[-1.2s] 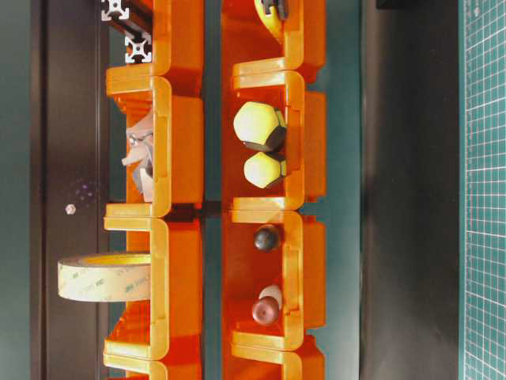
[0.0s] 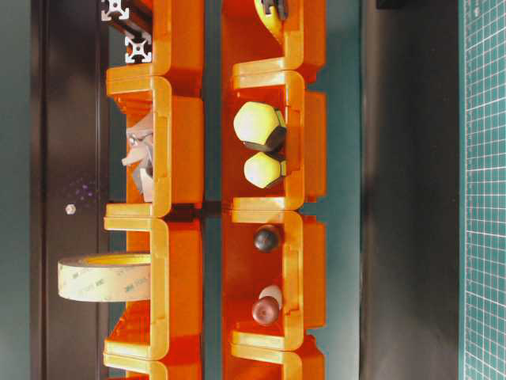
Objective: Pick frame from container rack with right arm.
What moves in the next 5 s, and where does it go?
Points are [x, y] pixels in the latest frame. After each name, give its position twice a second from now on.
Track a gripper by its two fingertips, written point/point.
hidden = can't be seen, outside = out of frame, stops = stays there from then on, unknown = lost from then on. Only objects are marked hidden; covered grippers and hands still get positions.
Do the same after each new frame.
black aluminum extrusion frame: [133, 21] [133, 21] [133, 21] [133, 21] [133, 21] [113, 5] [25, 0] [76, 42] [284, 82] [456, 133] [501, 185]
black robot gripper: outside outside outside [78, 17]/[119, 0] [106, 23]/[149, 12] [92, 6]/[126, 0] outside outside outside [416, 108]/[463, 65] [473, 176]/[504, 131]

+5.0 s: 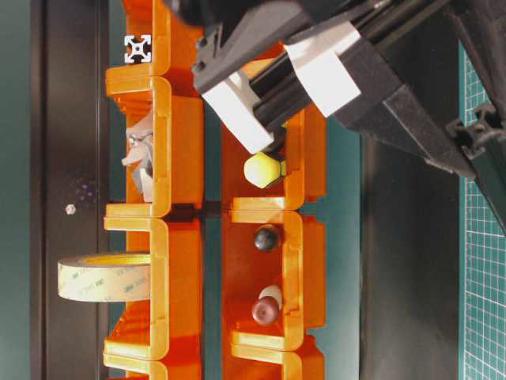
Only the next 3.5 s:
black robot gripper: [473, 176]/[504, 131] [489, 170]/[504, 117] [504, 158]/[504, 98] [504, 141]/[504, 98] [504, 110]/[504, 91] [371, 64]/[376, 50] outside outside

